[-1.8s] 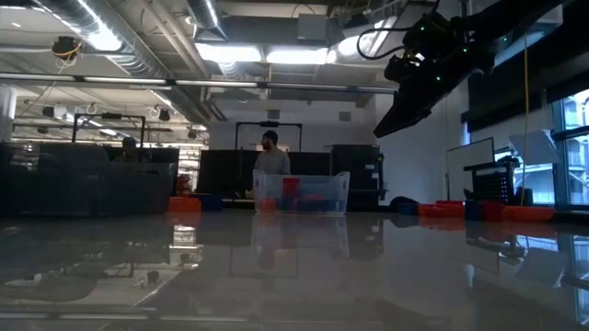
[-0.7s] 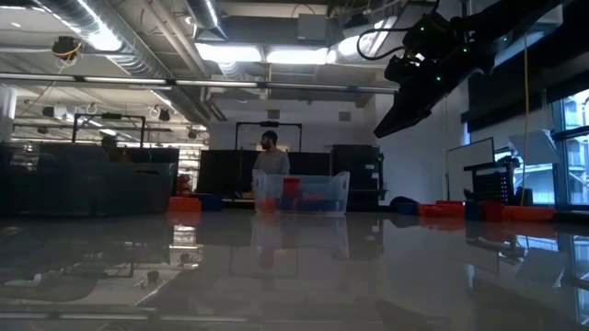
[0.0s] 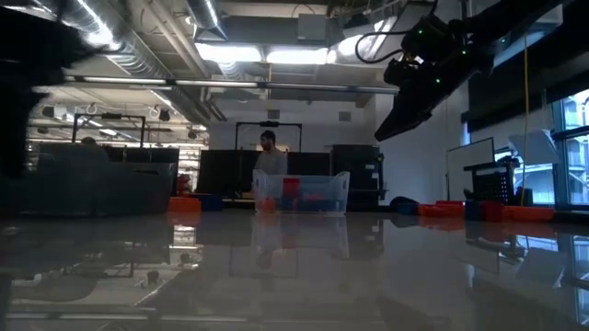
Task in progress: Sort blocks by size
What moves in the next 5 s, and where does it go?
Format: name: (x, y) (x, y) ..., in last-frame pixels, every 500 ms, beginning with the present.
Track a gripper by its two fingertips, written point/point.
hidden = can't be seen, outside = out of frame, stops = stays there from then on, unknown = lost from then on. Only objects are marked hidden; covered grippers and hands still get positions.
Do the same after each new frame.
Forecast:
red block: hidden (2, 214) (5, 210) (7, 206) (7, 205) (6, 203) (10, 190) (13, 177) (114, 132) (249, 105) (286, 145)
robot's left gripper: (22, 177)/outside (63, 103)/(25, 84) outside (2, 180)/outside outside (14, 189)/(6, 194) (3, 218)/outside (4, 216)/outside (164, 97)/(163, 91) (278, 94)/(282, 92) (290, 145)/(295, 146)
robot's right gripper: (376, 138)/(378, 141) (375, 148)/(377, 151) (376, 149)/(377, 151) (377, 149)/(378, 151) (377, 150)/(378, 152) (378, 150)/(379, 152) (379, 151)/(380, 153) (380, 152)/(381, 154) (383, 154)/(384, 156) (378, 150)/(379, 152) (355, 143)/(358, 145)

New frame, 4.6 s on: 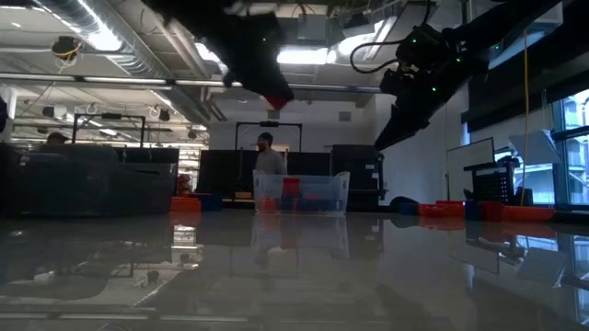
red block: (276, 99) (283, 154) (271, 189) stops
red block: hidden hidden hidden hidden hidden hidden hidden hidden (8, 146) (74, 134) (207, 118)
robot's left gripper: (285, 101)/(290, 100) (288, 150)/(293, 151) (277, 135)/(288, 136) (195, 69)/(186, 56) outside outside outside outside (27, 150)/outside (73, 155)/(46, 156) (228, 118)/(227, 118)
robot's right gripper: (375, 147)/(377, 149) (351, 145)/(354, 147) (347, 144)/(349, 145) (345, 141)/(343, 145) (351, 145)/(347, 150) (350, 145)/(348, 151) (350, 145)/(348, 151) (351, 147)/(349, 153) (354, 151)/(353, 157) (347, 138)/(345, 146) (317, 98)/(315, 106)

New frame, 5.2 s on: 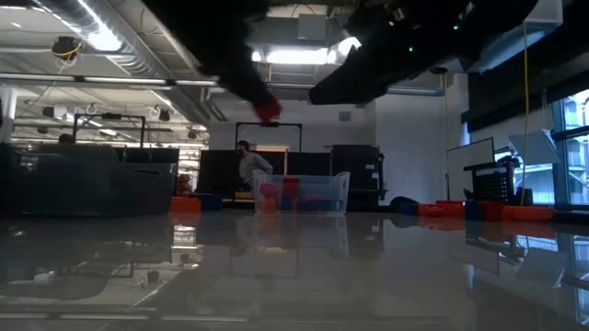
red block: (267, 109) (289, 107) (307, 118) (309, 127) (307, 149) (305, 174) (303, 194) stops
robot's left gripper: (269, 107)/(274, 109) (285, 108)/(292, 111) (308, 116)/(316, 120) (303, 119)/(311, 122) (301, 119)/(309, 121) (221, 91)/(215, 88) (203, 62)/(190, 44) outside outside outside outside
robot's right gripper: (310, 96)/(313, 102) (304, 77)/(310, 81) (304, 92)/(311, 95) (306, 118)/(314, 120) (315, 130)/(324, 130) (328, 121)/(328, 124) (341, 107)/(336, 114) (343, 112)/(339, 120) stops

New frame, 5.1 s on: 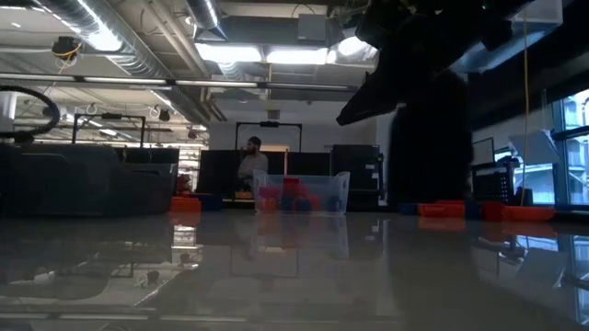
red block: (303, 194) (303, 194) (303, 194) (303, 194) (303, 194) (303, 194) (303, 194) (303, 194) (303, 194) (310, 197) (319, 200)
blue block: hidden hidden hidden hidden hidden (146, 67) (182, 91) (242, 130) (277, 165) (278, 190) (280, 191)
robot's left gripper: outside outside outside outside outside (58, 92)/(48, 74) (232, 84)/(235, 78) (272, 131)/(279, 133) (274, 157)/(283, 161) (263, 130)/(272, 131) (176, 69)/(159, 58)
robot's right gripper: (344, 114)/(340, 121) (344, 115)/(340, 122) (344, 114)/(340, 122) (344, 114)/(340, 122) (345, 115)/(341, 123) (373, 113)/(367, 120) (375, 115)/(368, 121) (373, 116)/(366, 121) (370, 133)/(362, 136) stops

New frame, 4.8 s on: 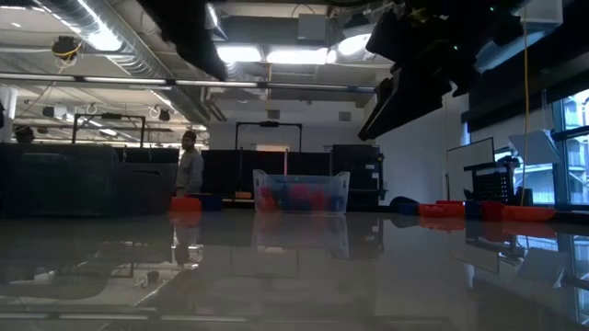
red block: hidden hidden hidden hidden hidden hidden (133, 94) (235, 84) (284, 124) (286, 160) (288, 188)
robot's left gripper: (223, 80)/(220, 73) (46, 77)/outside outside outside outside outside outside (241, 89)/(242, 89) (282, 128)/(288, 129) (283, 149)/(294, 152) (272, 101)/(279, 101)
robot's right gripper: (369, 135)/(362, 137) (370, 135)/(362, 137) (370, 135)/(362, 137) (370, 135)/(363, 138) (370, 135)/(362, 137) (370, 135)/(363, 138) (369, 136)/(362, 137) (350, 125)/(352, 126) (335, 127)/(344, 128) (325, 127)/(333, 128) (322, 127)/(329, 129)

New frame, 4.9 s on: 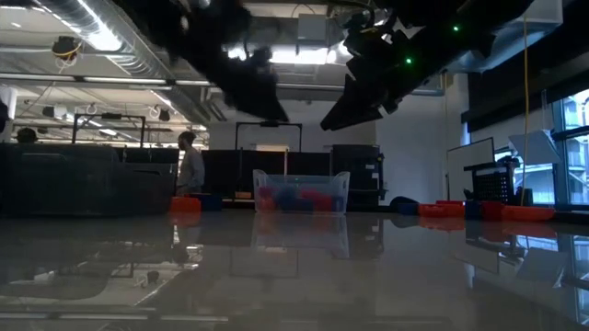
blue block: hidden hidden hidden hidden hidden hidden (114, 65) (258, 95) (265, 138) (273, 180) (274, 188)
robot's left gripper: (276, 118)/(286, 119) (200, 50)/(178, 34) outside outside outside outside (179, 74)/(176, 66) (276, 111)/(281, 111) (278, 154)/(287, 157) (259, 103)/(264, 103) (159, 74)/(125, 63)
robot's right gripper: (323, 127)/(331, 128) (318, 130)/(323, 132) (318, 130)/(322, 132) (317, 129)/(322, 131) (317, 129)/(322, 131) (319, 131)/(323, 133) (319, 131)/(323, 133) (316, 137)/(322, 139) (316, 136)/(322, 138) (318, 140)/(324, 141) (321, 145)/(326, 145)

